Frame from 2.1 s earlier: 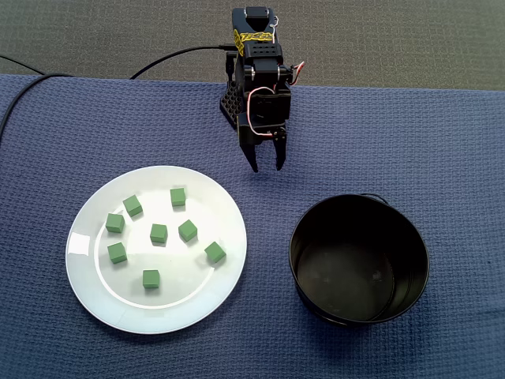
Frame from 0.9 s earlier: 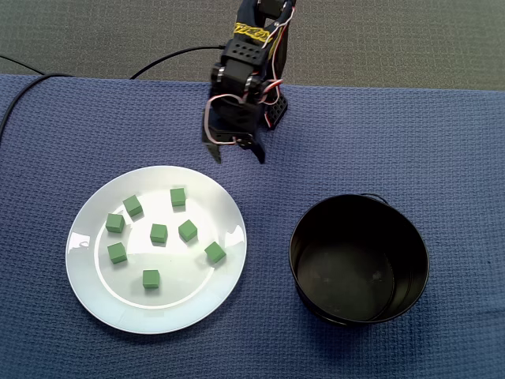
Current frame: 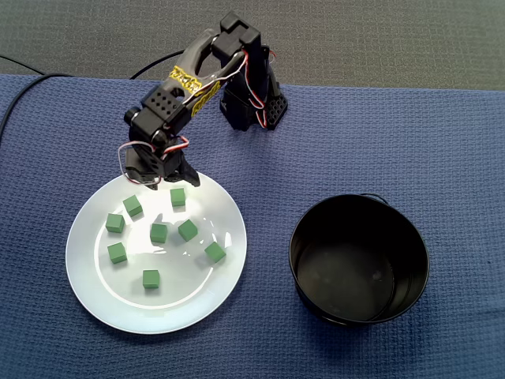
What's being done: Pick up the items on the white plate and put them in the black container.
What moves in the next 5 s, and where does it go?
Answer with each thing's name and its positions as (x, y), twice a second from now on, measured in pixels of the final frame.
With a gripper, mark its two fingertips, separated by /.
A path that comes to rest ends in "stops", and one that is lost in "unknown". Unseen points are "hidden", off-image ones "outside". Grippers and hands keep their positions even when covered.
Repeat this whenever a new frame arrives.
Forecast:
green cube: (178, 197) (176, 198) (173, 199) (170, 197) (167, 185) (197, 169) (331, 162) (358, 239) (356, 244) (355, 248) (353, 250)
gripper: (155, 192)/(182, 195) (156, 199)/(177, 202) (158, 201)/(177, 203) (160, 199)/(163, 200) (152, 201)/(155, 202) (181, 168)/(184, 169) (348, 185)/(352, 183) (346, 255)/(349, 254) (338, 260)/(357, 256) (299, 249)/(331, 245) (204, 220)/(226, 223)

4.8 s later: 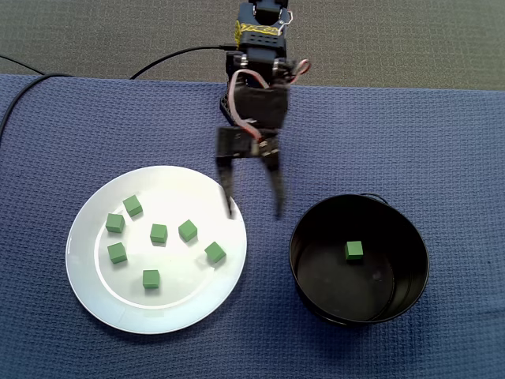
green cube: (188, 231) (188, 231) (188, 231) (188, 231) (188, 231) (181, 232) (151, 242) (271, 182) (362, 192) (356, 237) (334, 262)
gripper: (233, 221)/(261, 224) (190, 213)/(214, 212) (172, 230)/(198, 227) (165, 242)/(192, 240) (169, 242)/(192, 240) (170, 240)/(174, 240) (138, 247)/(141, 248) (206, 196)/(210, 196) (358, 199)/(361, 197) (343, 249)/(346, 249) (330, 229)/(350, 235)

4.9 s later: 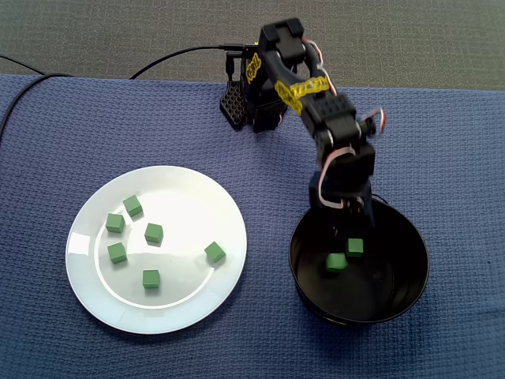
green cube: (215, 253) (215, 253) (215, 253) (215, 253) (215, 253) (212, 254) (205, 256) (191, 256) (218, 221) (306, 192) (374, 231)
gripper: (335, 238)/(350, 242) (253, 214)/(290, 221) (181, 218)/(221, 221) (186, 244)/(226, 245) (190, 258)/(229, 259) (189, 260)/(220, 260) (190, 261)/(204, 261) (190, 260)/(193, 260) (147, 256)/(149, 258) (349, 166)/(352, 165) (368, 235)/(371, 236)

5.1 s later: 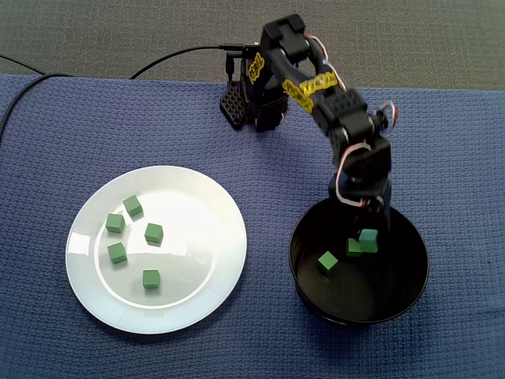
green cube: (368, 241) (376, 277) stops
green cube: (133, 206) (133, 206) (133, 206) (133, 206) (133, 206) (133, 206) (133, 206) (132, 204) (131, 201) (147, 201) (227, 214)
gripper: (363, 241)/(366, 242) (345, 224)/(377, 230) (191, 163)/(199, 187) (133, 161)/(132, 185) (120, 173)/(124, 197) (124, 182)/(128, 204) (122, 194)/(126, 214) (123, 194)/(125, 206) (122, 196)/(123, 200) (124, 191)/(124, 194) (145, 180)/(145, 182)

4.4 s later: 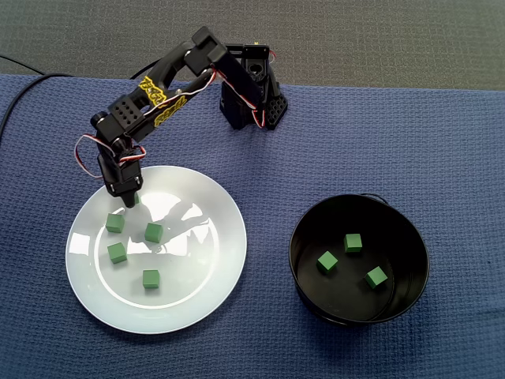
green cube: (131, 198) (211, 211) (291, 225) (357, 242) (366, 268) (371, 261) stops
gripper: (123, 193)/(124, 195) (130, 184)/(130, 186) (303, 180)/(306, 179) (345, 243)/(347, 244) (329, 235)/(362, 242) (180, 175)/(170, 194) (166, 205)/(141, 236) (158, 200)/(145, 233) (156, 202)/(147, 232) (158, 210)/(153, 228) (157, 212)/(156, 215)

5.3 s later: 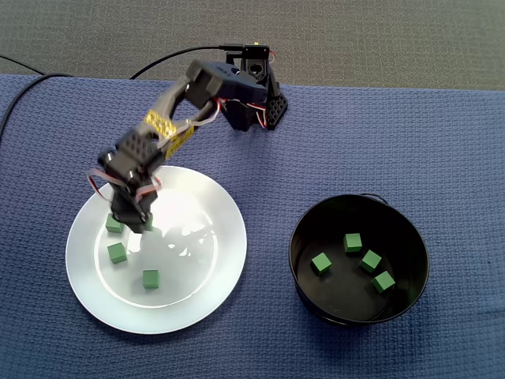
green cube: (144, 222) (206, 153) (269, 147) (335, 233) (337, 235) (337, 242) stops
gripper: (147, 211)/(147, 214) (110, 139)/(109, 139) (312, 146)/(316, 145) (332, 242)/(335, 241) (334, 244)/(358, 237) (194, 201)/(225, 210) (109, 159)/(133, 173) (90, 181)/(115, 196) (84, 208)/(109, 222) (94, 213)/(119, 226) (98, 220)/(123, 233)

